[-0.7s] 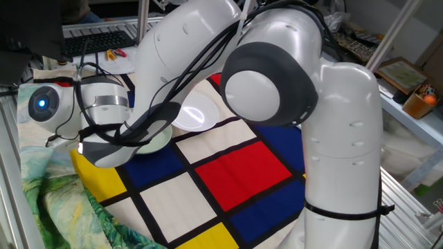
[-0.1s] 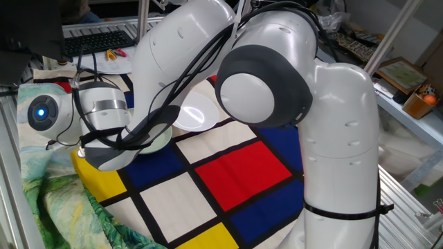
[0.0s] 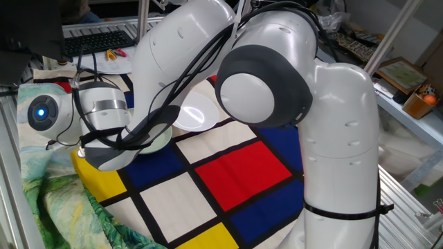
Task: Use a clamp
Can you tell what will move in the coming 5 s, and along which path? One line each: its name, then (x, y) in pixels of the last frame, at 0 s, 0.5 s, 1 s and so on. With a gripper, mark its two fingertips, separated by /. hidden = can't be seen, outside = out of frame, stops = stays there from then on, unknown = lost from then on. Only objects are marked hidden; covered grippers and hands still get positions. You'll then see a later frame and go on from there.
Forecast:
gripper: (111, 137)/(109, 138) (113, 136)/(111, 137) (113, 136)/(111, 137) (113, 136)/(111, 137) (113, 136)/(111, 137) (121, 133)/(102, 141) (125, 132)/(97, 142) (124, 132)/(95, 141) (125, 131)/(94, 137) stops

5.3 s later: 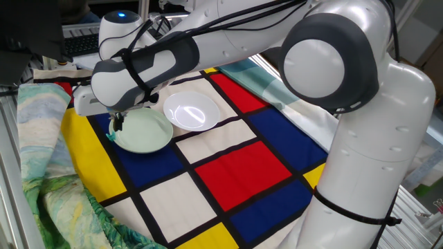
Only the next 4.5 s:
gripper: (125, 130)/(94, 136) (122, 129)/(122, 129) (140, 124)/(140, 124) (149, 121)/(149, 121) (149, 121)/(149, 121) (150, 121)/(150, 121) (151, 120)/(151, 120) (166, 113)/(166, 113) (182, 107)/(182, 107) (186, 104)/(186, 104)

